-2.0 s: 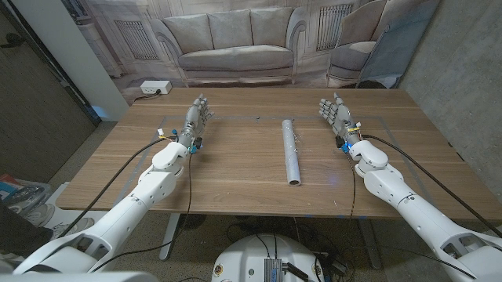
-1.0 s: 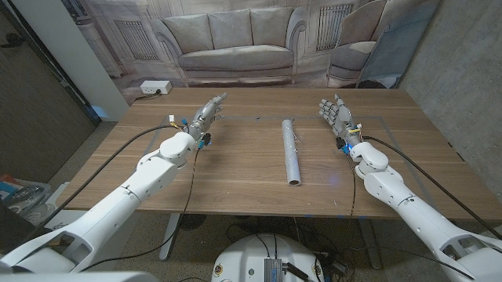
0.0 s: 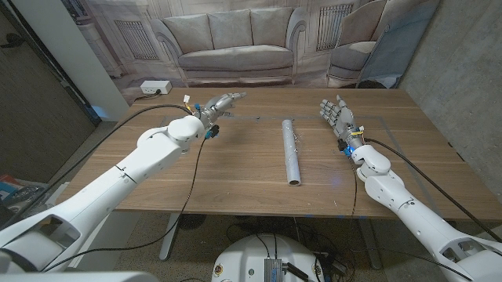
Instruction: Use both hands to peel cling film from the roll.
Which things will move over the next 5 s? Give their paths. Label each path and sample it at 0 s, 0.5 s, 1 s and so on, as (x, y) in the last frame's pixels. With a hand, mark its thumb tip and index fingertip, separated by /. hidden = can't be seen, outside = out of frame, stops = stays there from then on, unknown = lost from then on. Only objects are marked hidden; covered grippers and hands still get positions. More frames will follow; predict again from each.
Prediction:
left robot hand: (246, 94)/(235, 99) (253, 98)/(241, 101) (260, 98)/(246, 105) (267, 100)/(252, 110) (274, 102)/(258, 113) (280, 105)/(262, 115) (283, 111)/(264, 119) (286, 116)/(267, 123) (290, 122)/(270, 127) (294, 129)/(274, 132) (297, 136)/(276, 137)
right robot hand: (338, 95)/(323, 100) (338, 94)/(323, 99) (338, 94)/(323, 98) (339, 94)/(322, 98) (341, 94)/(323, 98) (343, 94)/(326, 97) (347, 93)/(329, 95) (351, 93)/(333, 94) (355, 93)/(337, 94) (360, 95)/(340, 95) (364, 97)/(345, 96)

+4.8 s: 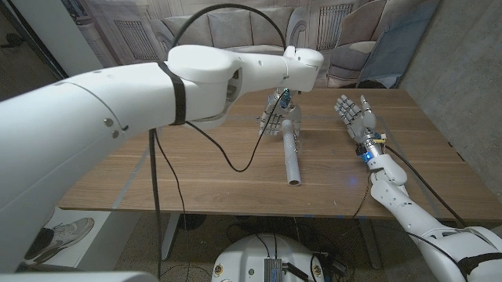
cling film roll: (291, 152) (291, 152) (291, 152) (294, 152) (299, 152) (303, 148) (309, 143) (314, 136) (310, 136) (301, 141) (297, 142)
left robot hand: (296, 134)/(276, 136) (297, 139)/(277, 139) (297, 143)/(279, 141) (301, 145)/(282, 142) (306, 143)/(288, 143) (311, 135)/(295, 141) (317, 130)/(302, 138) (321, 130)/(307, 134) (315, 130)/(305, 135) (305, 129)/(299, 140) (304, 131)/(296, 140)
right robot hand: (362, 96)/(343, 96) (367, 98)/(347, 98) (370, 99)/(350, 99) (375, 98)/(355, 97) (380, 98)/(358, 96) (380, 98)/(359, 97) (377, 98)/(357, 98) (376, 98)/(356, 98) (375, 97)/(355, 97) (372, 95)/(353, 95) (371, 93)/(351, 93)

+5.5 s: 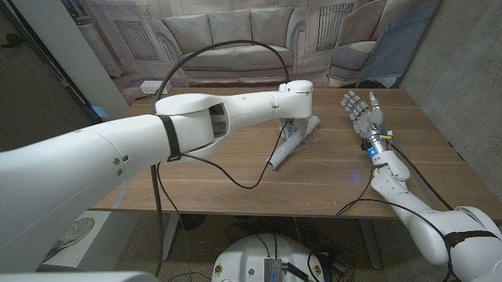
cling film roll: (294, 142) (320, 141) (329, 133) (329, 126) (322, 116) (314, 108) (309, 107) (306, 108) (306, 109) (307, 111) (303, 114)
left robot hand: (304, 135)/(293, 139) (324, 132)/(317, 141) (331, 126)/(327, 136) (328, 120)/(328, 128) (318, 111)/(321, 116) (308, 103)/(314, 105) (303, 100)/(313, 100) (301, 101)/(312, 100) (300, 103)/(311, 101) (301, 106)/(310, 101) (292, 108)/(307, 101)
right robot hand: (371, 92)/(351, 91) (376, 92)/(355, 91) (375, 91)/(354, 90) (371, 88)/(350, 87) (365, 84)/(344, 84) (359, 79)/(337, 81) (353, 75)/(331, 77) (349, 73)/(328, 76) stops

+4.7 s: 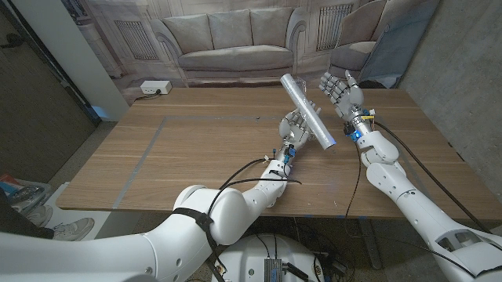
cling film roll: (308, 111) (299, 116) (302, 121) (303, 131) (297, 131) (298, 124) (299, 126) (302, 128) (304, 129) (307, 132) (311, 133)
left robot hand: (301, 107)/(310, 101) (286, 108)/(306, 100) (294, 110)/(310, 104) (294, 121)/(309, 115) (288, 121)/(302, 117) (290, 113)/(304, 110) (291, 115)/(305, 113) (295, 116)/(307, 116) (297, 118)/(311, 118) (300, 119)/(314, 120) (304, 121)/(318, 122)
right robot hand: (347, 70)/(326, 73) (347, 70)/(326, 73) (347, 70)/(325, 72) (336, 73)/(319, 77) (326, 78)/(312, 86) (321, 83)/(311, 92) (317, 88)/(310, 97) (315, 94)/(311, 104) (314, 96)/(311, 108) stops

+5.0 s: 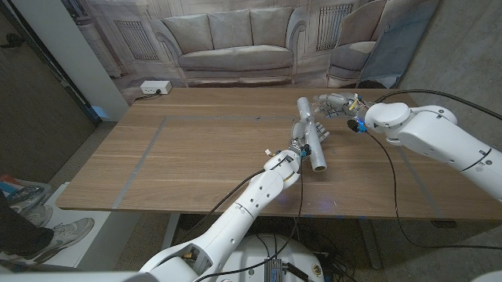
left robot hand: (304, 121)/(318, 122) (306, 122)/(320, 124) (307, 122)/(322, 123) (307, 120)/(323, 120) (307, 118)/(322, 118) (308, 118)/(323, 118) (308, 117)/(323, 117) (309, 117)/(323, 116) (310, 117)/(322, 114) (309, 114)/(322, 113) (306, 108)/(322, 113)
right robot hand: (314, 98)/(315, 110) (315, 102)/(316, 111) (316, 106)/(318, 111) (316, 105)/(318, 110) (317, 104)/(318, 109) (320, 103)/(321, 107) (322, 102)/(323, 107) (323, 101)/(325, 106) stops

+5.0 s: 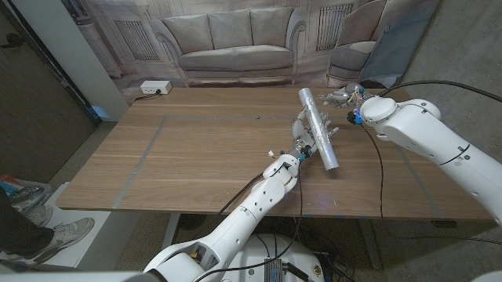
cling film roll: (318, 128) (321, 127) (325, 128) (325, 127) (325, 126) (323, 125) (318, 125) (315, 124) (311, 120) (307, 116) (302, 113)
left robot hand: (306, 108)/(322, 113) (305, 108)/(324, 111) (305, 109)/(325, 112) (311, 110)/(327, 112) (312, 110)/(326, 112) (311, 110)/(325, 111) (310, 111)/(325, 111) (306, 110)/(323, 110) (301, 107)/(318, 106) (296, 103)/(313, 101) (291, 101)/(308, 98)
right robot hand: (323, 98)/(325, 103) (325, 97)/(326, 102) (327, 96)/(329, 99) (329, 95)/(330, 99) (330, 92)/(331, 97) (331, 89)/(331, 95) (330, 85)/(330, 92) (328, 81)/(328, 90) (327, 77)/(328, 90) (327, 74)/(328, 92) (328, 78)/(326, 96)

